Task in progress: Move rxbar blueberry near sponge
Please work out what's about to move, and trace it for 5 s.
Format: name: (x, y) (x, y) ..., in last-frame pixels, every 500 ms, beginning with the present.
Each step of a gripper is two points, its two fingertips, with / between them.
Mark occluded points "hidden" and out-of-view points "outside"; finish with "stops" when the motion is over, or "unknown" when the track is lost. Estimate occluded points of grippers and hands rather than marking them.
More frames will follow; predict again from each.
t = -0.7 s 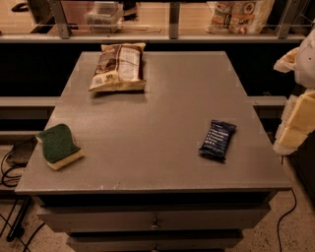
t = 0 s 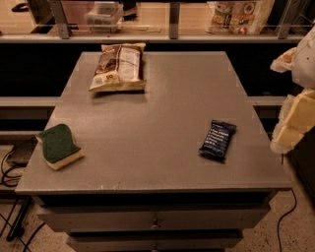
dark blue rxbar blueberry: (218, 140) (218, 140) (218, 140) (218, 140) (218, 140) (216, 141) (216, 142) (213, 145) (208, 151) stops
robot gripper: (276, 149)/(272, 67) (256, 153)/(256, 77) (236, 157)/(239, 87) (221, 160)/(228, 97) (219, 160)/(226, 112) (218, 158)/(222, 122) (217, 157)/(220, 126) (211, 143)/(212, 120) (192, 100)/(190, 96) (192, 91)/(189, 88) (202, 125)/(200, 122)

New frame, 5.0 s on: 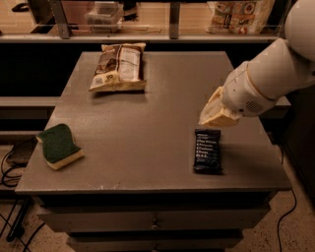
dark blue rxbar blueberry: (208, 151) (208, 151) (208, 151) (208, 151) (208, 151) (205, 155) (199, 152) (185, 144) (159, 130) (158, 131) (137, 138)
robot gripper: (202, 125)/(200, 122) (210, 149)/(208, 112) (218, 173)/(215, 102) (214, 176)/(212, 113) (211, 180)/(210, 124) (207, 175)/(205, 134) (201, 169)/(199, 133) (188, 160)/(185, 126) (163, 146)/(159, 112) (162, 147)/(158, 113) (141, 153)/(137, 120)

